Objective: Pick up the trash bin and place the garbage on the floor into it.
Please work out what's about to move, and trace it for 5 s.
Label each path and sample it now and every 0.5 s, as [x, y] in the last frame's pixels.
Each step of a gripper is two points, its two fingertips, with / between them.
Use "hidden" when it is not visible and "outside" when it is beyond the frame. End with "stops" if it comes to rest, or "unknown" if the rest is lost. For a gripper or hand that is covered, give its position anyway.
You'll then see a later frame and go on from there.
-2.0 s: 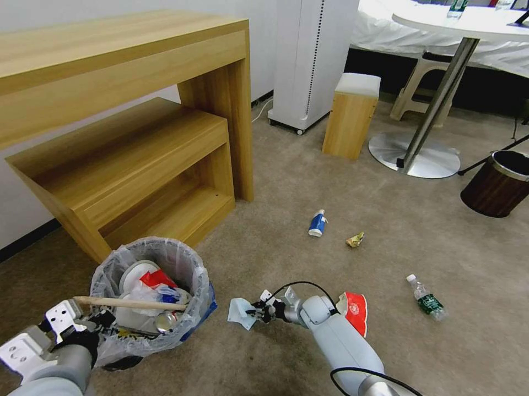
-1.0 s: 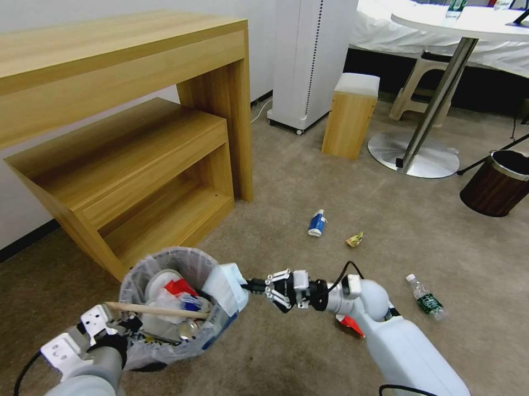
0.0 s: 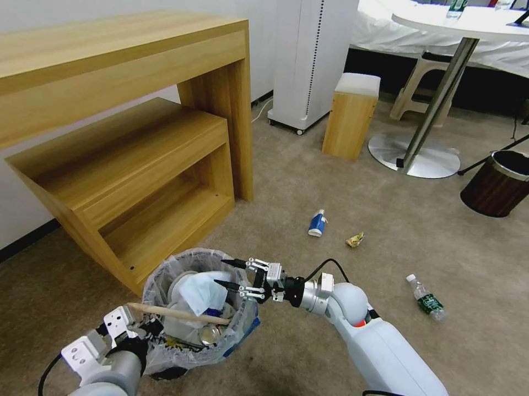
trash bin with plastic liner: [200, 312] [189, 304] [178, 295] [169, 292] [162, 292] [162, 292] [162, 293] [163, 294] [164, 294] [177, 298] [199, 303]
light blue face mask: [203, 292] [201, 283] [198, 274] [193, 270] [186, 269] [185, 268] [186, 269] [187, 270] [187, 271] [199, 277] [220, 284]
flattened red paper cup: [352, 314] [352, 314] [352, 314] [352, 314] [352, 314] [352, 314] [352, 314] [351, 314] [351, 312] [319, 250] [279, 220]
robot's left gripper: [158, 311]/[158, 311] [145, 309]/[146, 309] [129, 295]/[130, 295] [122, 292]/[123, 292] [118, 292]/[119, 292] [117, 293]/[117, 293] [118, 293]/[119, 292] [119, 293]/[120, 293] [120, 294]/[120, 294] [128, 297]/[128, 296] [178, 309]/[179, 309]
robot's right gripper: [226, 262]/[219, 285] [254, 233]/[233, 270] [401, 210]/[359, 212] [475, 217]/[420, 213] [437, 236]/[391, 235] [396, 288]/[362, 286] [364, 300]/[336, 296] [357, 305]/[341, 302] [350, 305]/[349, 305] [337, 253]/[337, 253] [267, 213]/[267, 213]

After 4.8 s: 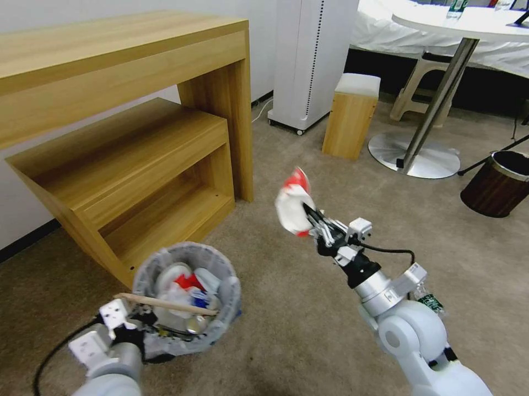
trash bin with plastic liner: [187, 300] [218, 307] [232, 309] [213, 303] [193, 296] [190, 293] [190, 291] stops
light blue face mask: [207, 281] [238, 288] [252, 289] [233, 282] [212, 274] [210, 271] [209, 269] stops
flattened red paper cup: [295, 204] [255, 245] [227, 289] [210, 314] [190, 307] [189, 305] [188, 304] [188, 302] stops
plastic water bottle with green label: [427, 299] [427, 299] [427, 299] [427, 299] [427, 299] [427, 299] [421, 295] [413, 291] [410, 290] [409, 289] [403, 285]
flattened blue paper cup: [317, 224] [317, 224] [317, 224] [317, 224] [317, 224] [317, 224] [313, 223] [307, 222] [304, 222] [303, 222] [298, 221]
crumpled yellow wrapper: [355, 240] [355, 240] [355, 240] [355, 240] [355, 240] [355, 240] [350, 239] [344, 237] [341, 236] [340, 236] [335, 234]
robot's left gripper: [150, 302]/[151, 301] [196, 310]/[196, 310] [197, 309]/[197, 308] [166, 300]/[166, 300] [151, 295]/[151, 295] [149, 292]/[149, 292] [150, 290]/[150, 289] stops
robot's right gripper: [299, 203]/[298, 203] [248, 248]/[248, 248] [240, 275]/[236, 284] [318, 211]/[293, 226] [438, 216]/[395, 217] [448, 217]/[402, 218] [439, 220]/[394, 222] [435, 219]/[391, 222] [426, 219]/[383, 222] stops

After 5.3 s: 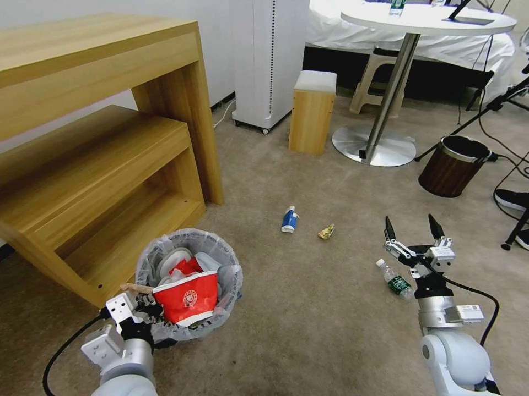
trash bin with plastic liner: [188, 286] [190, 289] [190, 289] [189, 290] [187, 288] [183, 287] [182, 287] [182, 289] [186, 291] [208, 302] [242, 321]
light blue face mask: [207, 264] [209, 265] [210, 266] [209, 266] [207, 265] [204, 264] [203, 264] [203, 265] [206, 268] [225, 280] [257, 301]
flattened red paper cup: [188, 298] [189, 299] [189, 299] [188, 300] [186, 299] [182, 298] [181, 298] [181, 300] [184, 302] [207, 315] [238, 334]
plastic water bottle with green label: [396, 280] [400, 291] [412, 321] [412, 321] [412, 321] [412, 321] [412, 320] [413, 319] [400, 299] [344, 227] [301, 228]
flattened blue paper cup: [290, 220] [290, 227] [293, 247] stops
crumpled yellow wrapper: [326, 233] [328, 240] [334, 261] stops
robot's left gripper: [149, 287]/[149, 287] [149, 288]/[149, 288] [150, 289]/[151, 289] [148, 289]/[149, 289] [147, 288]/[147, 288] [139, 287]/[140, 287] [140, 288]/[140, 288] [141, 289]/[142, 289] [141, 291]/[142, 290] [168, 302]/[168, 302] [217, 323]/[217, 323]
robot's right gripper: [430, 217]/[387, 219] [429, 219]/[387, 221] [426, 221]/[384, 222] [413, 236]/[374, 241] [411, 303]/[378, 309] [430, 324]/[400, 337] [439, 320]/[409, 330] [440, 323]/[418, 331] [424, 321]/[418, 324] [338, 227]/[338, 227] [293, 244]/[293, 244]

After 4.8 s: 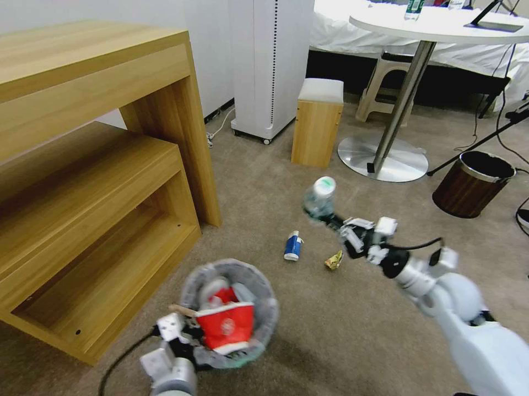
trash bin with plastic liner: [229, 314] [261, 332] [260, 325] [258, 318] [236, 313] [217, 311] [212, 310] [206, 307] [205, 306] [208, 308] [211, 311]
light blue face mask: [244, 294] [276, 312] hidden hidden hidden hidden hidden hidden hidden hidden hidden
flattened red paper cup: [226, 328] [256, 344] [255, 338] [253, 333] [232, 327] [213, 324] [206, 322] [201, 318] [200, 318] [203, 320] [207, 323]
plastic water bottle with green label: [320, 200] [274, 268] [266, 279] [259, 290] [238, 289] [221, 286] [216, 283] [210, 281] [209, 280] [212, 282] [215, 286]
flattened blue paper cup: [293, 247] [293, 247] [293, 247] [293, 247] [293, 247] [293, 247] [293, 247] [293, 248] [296, 269] [297, 274] [297, 274]
crumpled yellow wrapper: [334, 261] [334, 261] [334, 261] [334, 261] [334, 261] [334, 261] [334, 261] [334, 263] [341, 285] [343, 290] [343, 290]
robot's left gripper: [193, 312]/[193, 312] [222, 324]/[223, 324] [219, 314]/[220, 314] [217, 312]/[217, 312] [190, 304]/[190, 304] [178, 313]/[178, 313] [168, 306]/[168, 306] [164, 303]/[164, 303] [164, 304]/[164, 304] [167, 305]/[167, 305] [170, 308]/[170, 308]
robot's right gripper: [317, 216]/[317, 216] [278, 278]/[277, 278] [280, 282]/[277, 297] [288, 269]/[280, 303] [355, 189]/[326, 203] [398, 206]/[361, 220] [388, 224]/[353, 238] [385, 231]/[351, 243] [379, 233]/[346, 244] [372, 242]/[341, 249] [348, 261]/[323, 260]

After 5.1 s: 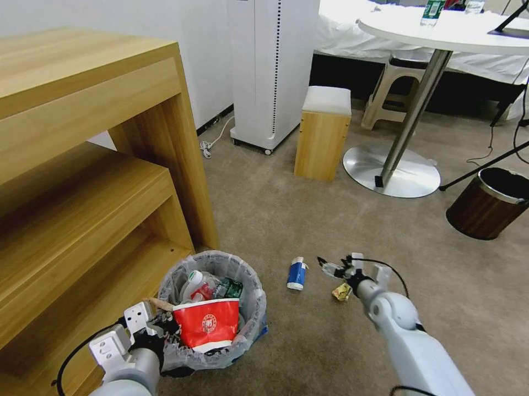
trash bin with plastic liner: [212, 312] [212, 314] [213, 314] [215, 314] [222, 317] [229, 320] [230, 321] [227, 320] [227, 319] [225, 309] [224, 303]
flattened red paper cup: [207, 324] [208, 326] [209, 326] [211, 326] [217, 329] [224, 332] [225, 333] [222, 333] [221, 332] [220, 324] [218, 317]
plastic water bottle with green label: [216, 286] [217, 288] [218, 288] [219, 288] [226, 292] [232, 294] [232, 295] [229, 295] [228, 294] [225, 286] [223, 280]
flattened blue paper cup: [297, 274] [297, 274] [297, 274] [300, 272] [306, 255] [244, 259] [227, 269] [241, 283] [249, 293] [246, 285] [244, 279]
robot's left gripper: [170, 309]/[170, 309] [170, 310]/[170, 310] [171, 310]/[171, 310] [173, 309]/[173, 309] [182, 314]/[183, 314] [191, 316]/[191, 315] [188, 315]/[188, 315] [186, 315]/[187, 315] [185, 315]/[185, 315] [184, 306]/[184, 306] [182, 299]/[182, 299]
robot's right gripper: [343, 261]/[319, 259] [322, 267]/[301, 261] [310, 261]/[297, 258] [308, 263]/[306, 263] [309, 236]/[309, 236] [251, 221]/[251, 222] [221, 271]/[221, 271] [243, 274]/[239, 280] [291, 252]/[271, 265] [367, 204]/[334, 210] [396, 204]/[362, 211]

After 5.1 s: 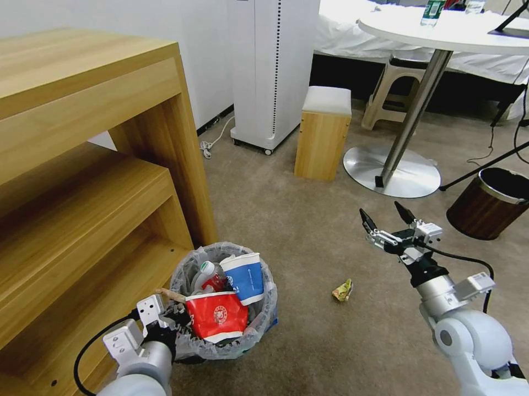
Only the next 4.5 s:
trash bin with plastic liner: [223, 302] [224, 304] [225, 306] [226, 308] [227, 310] [228, 310] [231, 311] [242, 316] stops
flattened red paper cup: [217, 316] [218, 318] [219, 320] [220, 322] [221, 324] [223, 323] [226, 326] [236, 331] stops
plastic water bottle with green label: [222, 279] [223, 281] [224, 283] [225, 284] [226, 285] [227, 285] [230, 288] [240, 293] stops
flattened blue paper cup: [244, 278] [245, 280] [246, 282] [247, 283] [248, 284] [249, 284] [252, 287] [262, 292] stops
crumpled yellow wrapper: [343, 290] [343, 290] [343, 290] [343, 290] [343, 290] [342, 285] [334, 254] [289, 217] [247, 282] [246, 305]
robot's left gripper: [182, 299]/[182, 299] [182, 301]/[182, 301] [179, 305]/[179, 304] [182, 307]/[183, 307] [186, 306]/[186, 306] [186, 306]/[186, 306] [188, 308]/[188, 308] [203, 313]/[203, 313] stops
robot's right gripper: [396, 205]/[361, 212] [414, 265]/[376, 267] [389, 294]/[359, 288] [359, 295]/[334, 285] [354, 296]/[337, 289] [348, 293]/[345, 292] [345, 259]/[345, 259] [282, 227]/[282, 227] [246, 291]/[246, 291] [257, 288]/[252, 304]

